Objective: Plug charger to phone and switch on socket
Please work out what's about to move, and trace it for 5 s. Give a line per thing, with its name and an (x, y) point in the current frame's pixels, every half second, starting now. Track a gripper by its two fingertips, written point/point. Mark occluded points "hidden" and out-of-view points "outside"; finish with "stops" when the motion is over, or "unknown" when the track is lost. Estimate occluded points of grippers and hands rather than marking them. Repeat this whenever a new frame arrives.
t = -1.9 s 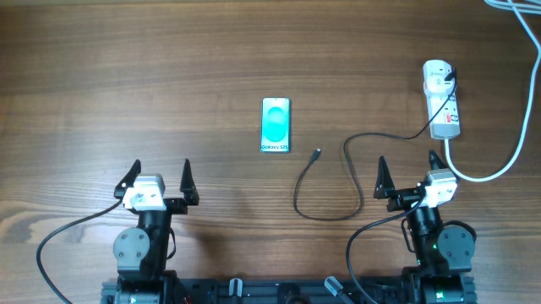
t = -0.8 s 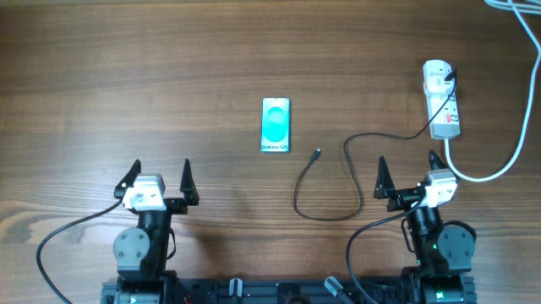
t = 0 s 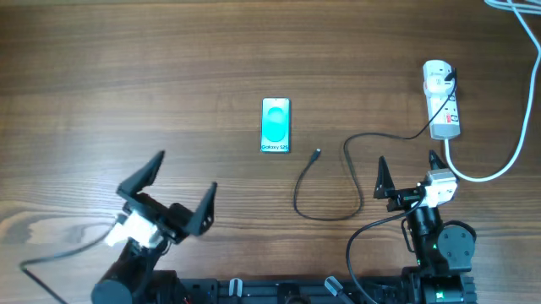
blue Galaxy phone: (276, 125) (276, 125) (276, 125) (276, 125) (276, 125) (276, 125) (274, 125) (274, 126) (266, 108) (262, 79) (263, 69)
robot's left gripper: (163, 150)/(213, 181) (192, 100)/(228, 98) (244, 105)/(286, 102) (256, 118)/(294, 115) (259, 124)/(296, 123) (258, 123)/(295, 123) (261, 122)/(290, 122) (263, 123)/(288, 123) (251, 105)/(278, 97) (256, 86)/(265, 57) (262, 78)/(263, 43)
robot's right gripper: (382, 158)/(428, 152) (382, 158)/(428, 152) (382, 158)/(428, 152) (382, 158)/(428, 152) (382, 158)/(428, 152) (382, 158)/(428, 152) (382, 158)/(428, 152) (382, 158)/(428, 152) (382, 158)/(428, 152) (382, 158)/(428, 152) (365, 166)/(392, 157)

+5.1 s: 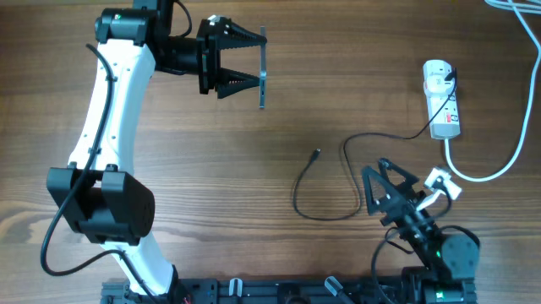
blue Galaxy phone: (263, 68) (262, 63) (265, 68) (276, 74) (277, 74) (276, 74) (278, 74) (283, 73) (287, 79) (286, 75) (280, 73)
robot's left gripper: (262, 77)/(263, 43) (256, 72)/(263, 39) (262, 80)/(272, 50) (267, 84)/(278, 55) (271, 87)/(283, 57) (272, 87)/(283, 56) (272, 87)/(284, 56) (271, 93)/(286, 48) (278, 81)/(284, 58) (282, 77)/(286, 65) (283, 71)/(283, 70)
robot's right gripper: (365, 169)/(379, 160) (356, 148)/(384, 153) (294, 129)/(337, 127) (266, 88)/(301, 92) (268, 81)/(295, 83) (275, 80)/(292, 81) (284, 81)/(286, 81) (291, 78)/(292, 79) (293, 84)/(293, 85) (289, 79)/(289, 80) (287, 53)/(292, 99)

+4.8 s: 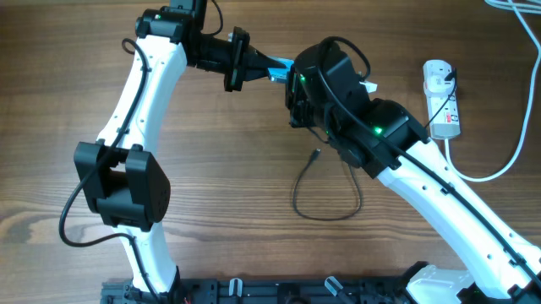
blue Galaxy phone: (286, 70) (271, 79) (216, 98) (213, 101) (213, 101) (213, 101) (213, 101) (237, 66) (270, 63) (277, 66) (277, 65)
black charger cable: (352, 165) (352, 165) (352, 165) (352, 165) (352, 165) (352, 165) (352, 165) (347, 156) (340, 148) (338, 146) (337, 144)
robot's left gripper: (284, 70)/(284, 69) (269, 78)/(269, 77) (211, 91)/(211, 90) (206, 93)/(207, 93) (206, 93)/(207, 93) (206, 93)/(207, 93) (206, 93)/(207, 93) (238, 62)/(238, 61) (276, 62)/(277, 62) stops
robot's right gripper: (290, 75)/(290, 79) (337, 62)/(364, 102) (315, 131)/(348, 147) (298, 157)/(320, 165) (306, 162)/(317, 166) (309, 162)/(315, 164) (311, 162)/(313, 163) (294, 141)/(295, 141) (279, 131)/(279, 131) (274, 128)/(275, 128) (276, 124)/(277, 124)

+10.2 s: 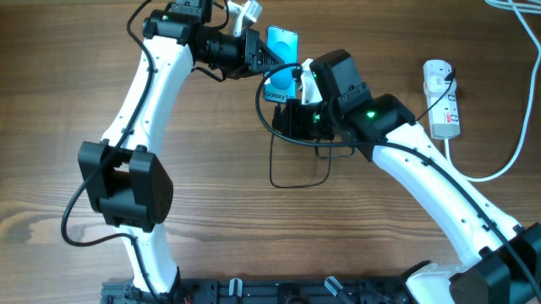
blue Galaxy phone: (281, 65) (281, 66) (280, 66) (279, 66) (280, 70) (270, 114) (284, 129) stops
black charger cable: (335, 143) (335, 143) (335, 144) (335, 144) (337, 146) (341, 158) (345, 164) stops
robot's left gripper: (282, 65)/(282, 65) (282, 66)/(282, 66) (282, 67)/(282, 67) (280, 66)/(281, 66) (280, 70)/(281, 70) (271, 114)/(271, 114) (279, 129)/(291, 125) (226, 128)/(257, 122) (157, 42)/(201, 26) stops
robot's right gripper: (275, 123)/(276, 123) (276, 123)/(276, 123) (276, 123)/(276, 123) (275, 120)/(276, 120) (273, 100)/(296, 102) (329, 113)/(365, 131) (338, 115)/(375, 132) (386, 110)/(425, 133) (471, 104)/(497, 139) (467, 98)/(489, 131) (456, 96)/(478, 127)

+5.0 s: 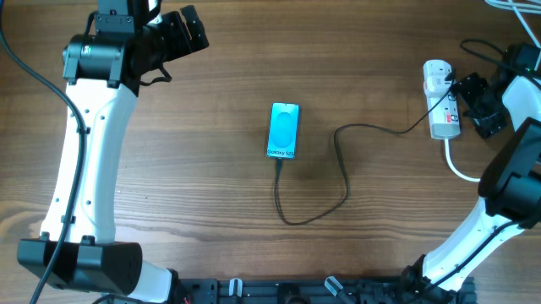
robot's right gripper: (456, 96)/(478, 127) (454, 96)/(476, 127) (446, 107)/(470, 138) (455, 117)/(489, 156) (407, 182)/(445, 212) (405, 181)/(442, 211) (406, 168)/(446, 192) (405, 162)/(447, 182) (379, 161)/(418, 165) (377, 156)/(417, 157) (374, 168)/(418, 157)

